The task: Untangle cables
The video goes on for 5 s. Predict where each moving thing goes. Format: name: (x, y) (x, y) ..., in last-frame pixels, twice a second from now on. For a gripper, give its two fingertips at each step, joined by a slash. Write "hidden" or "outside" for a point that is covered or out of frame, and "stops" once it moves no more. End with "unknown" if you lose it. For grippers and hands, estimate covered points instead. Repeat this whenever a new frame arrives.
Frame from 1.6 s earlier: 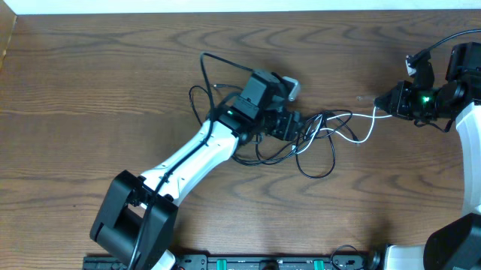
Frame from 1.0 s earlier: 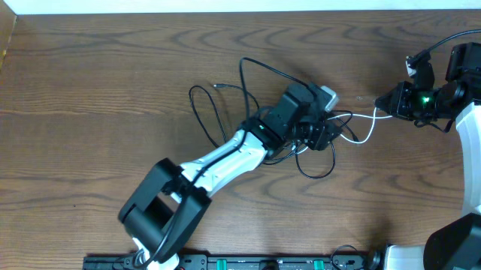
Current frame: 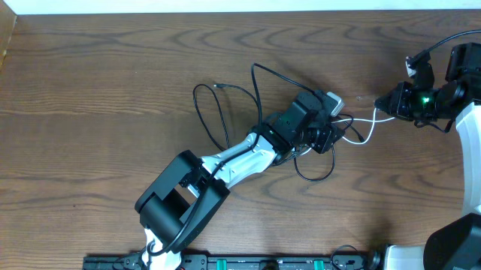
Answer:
white cable: (344, 131) (345, 132) (336, 128) (310, 115) (279, 117) (242, 141) (242, 141) (242, 143) (241, 146) stops
short black cable: (262, 130) (264, 131) (258, 127) (244, 116) (229, 111) (210, 111) stops
long black cable: (295, 135) (296, 136) (289, 133) (271, 122) (256, 116) (247, 115) stops
robot's left gripper: (332, 124)/(343, 132) (337, 130)/(347, 137) (317, 126)/(318, 127) (226, 86)/(227, 86) (174, 91)/(175, 91) (164, 93)/(166, 92) (167, 93)/(168, 93) (165, 98)/(167, 97) stops
robot's right gripper: (377, 103)/(377, 103) (376, 105)/(376, 105) (376, 105)/(376, 105) (379, 95)/(379, 95) (404, 81)/(404, 81) (401, 81)/(401, 81) (280, 103)/(295, 102) (222, 141)/(237, 139) (213, 154)/(228, 152) (211, 150)/(225, 149) (214, 164)/(227, 162)

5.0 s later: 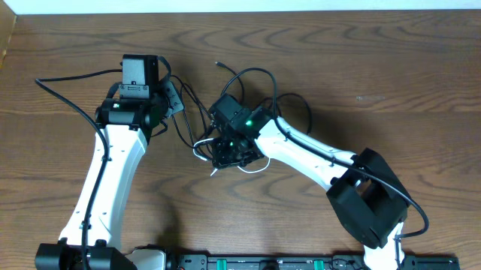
white cable: (240, 148) (240, 148) (240, 148) (242, 146) (243, 146) (243, 145) (242, 142) (242, 127) (290, 93) (368, 62) hidden
short black cable: (211, 113) (211, 113) (211, 113) (211, 113) (211, 113) (211, 113) (211, 113) (211, 113) (212, 113) (216, 113) (222, 114)
long black cable: (248, 118) (248, 118) (249, 119) (249, 120) (250, 120) (250, 118) (250, 117) (250, 115) (251, 116) (253, 117) (259, 117)
robot's right gripper: (214, 164)/(227, 162) (213, 168)/(228, 167) (206, 154)/(223, 153) (204, 171)/(218, 169) (212, 173)/(224, 173) (212, 173)/(226, 172) (227, 162)/(228, 162) (237, 135)/(237, 135) (348, 28)/(348, 28) outside outside

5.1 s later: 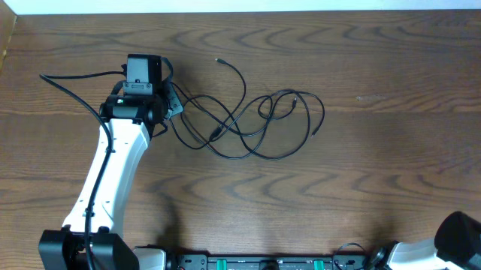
white cable: hidden (443, 66) (467, 55) (470, 74) (464, 90) stops
short black cable: (223, 114) (223, 114) (223, 114) (223, 114) (224, 114) (225, 114) (225, 114) (225, 114) (224, 111) (224, 102) (227, 99)
long black cable: (260, 118) (260, 118) (260, 118) (260, 118) (260, 118) (260, 118) (260, 118) (261, 117) (267, 111) (289, 90) (325, 68)
robot's left gripper: (162, 103)/(164, 103) (162, 101)/(164, 101) (162, 101)/(164, 100) (162, 101)/(163, 100) (162, 104)/(164, 103) (171, 102)/(172, 101) (170, 100)/(171, 100) (170, 100)/(171, 100) (170, 100)/(171, 100) (162, 102)/(163, 102) (151, 104)/(153, 103)
robot's right gripper: outside outside outside outside outside (357, 33)/(386, 42) (274, 80)/(307, 77) (243, 104)/(275, 109) (254, 116)/(254, 116) (298, 30)/(298, 30) outside

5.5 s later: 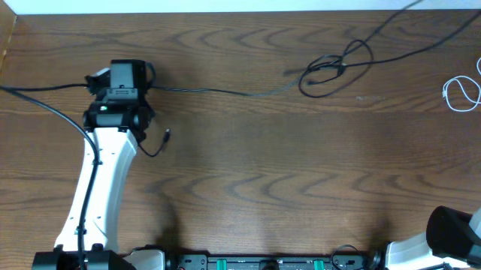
short black cable: (224, 94) (214, 93) (203, 94) (184, 90) (153, 80) (142, 84) (150, 90) (154, 92) (156, 93) (193, 74) (294, 43)
long black cable: (376, 52) (368, 62) (354, 74) (343, 82) (335, 85) (331, 87) (338, 90) stops
robot's left gripper: (118, 115)/(119, 114) (87, 127)/(89, 126) (78, 121)/(79, 120) (106, 58)/(107, 57) (79, 35)/(81, 34) (84, 41)/(85, 40) (102, 45)/(103, 44) (108, 44)/(108, 44) (108, 45)/(109, 44) (121, 64)/(123, 62) (127, 92)/(144, 79)
robot's right gripper: outside outside outside (358, 45)/(359, 46) (316, 56)/(345, 53) (282, 62)/(317, 48) (235, 70)/(255, 50) (159, 83)/(173, 57) (134, 89)/(143, 81) (195, 69)/(195, 69) outside

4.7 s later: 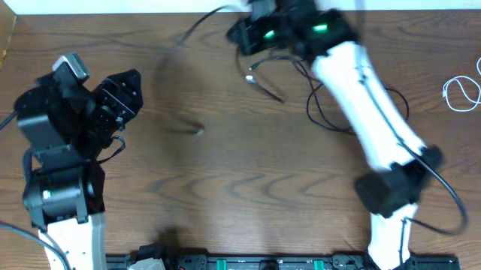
short black cable: (213, 64) (358, 47) (454, 80) (472, 130) (474, 146) (467, 141) stops
robot's left gripper: (124, 83)/(137, 74) (130, 93)/(147, 80) (131, 93)/(148, 81) stops
robot's right gripper: (231, 33)/(231, 33) outside outside outside outside outside outside (407, 48)/(451, 56) (382, 69)/(421, 76) (351, 89)/(384, 89) (321, 96)/(348, 87)

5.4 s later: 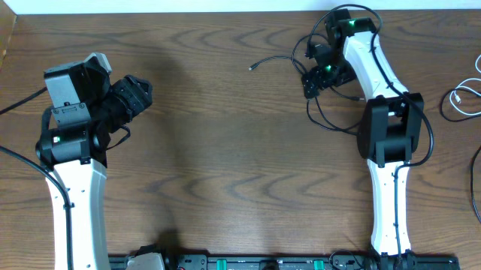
long black cable: (340, 90) (340, 90) (331, 91) (364, 70) (457, 56) (457, 58) (445, 63) stops
robot's left gripper: (133, 95)/(148, 85) (132, 95)/(148, 85) (132, 95)/(148, 85) (132, 95)/(148, 85) (132, 95)/(148, 85) (132, 95)/(148, 85) (128, 98)/(153, 82) (126, 102)/(156, 83) stops
robot's right gripper: (307, 96)/(333, 85) (306, 97)/(331, 90) (315, 98)/(315, 98) (375, 19)/(375, 19) outside outside outside outside (375, 5)/(426, 3) (377, 23)/(429, 20) (398, 69)/(455, 67)

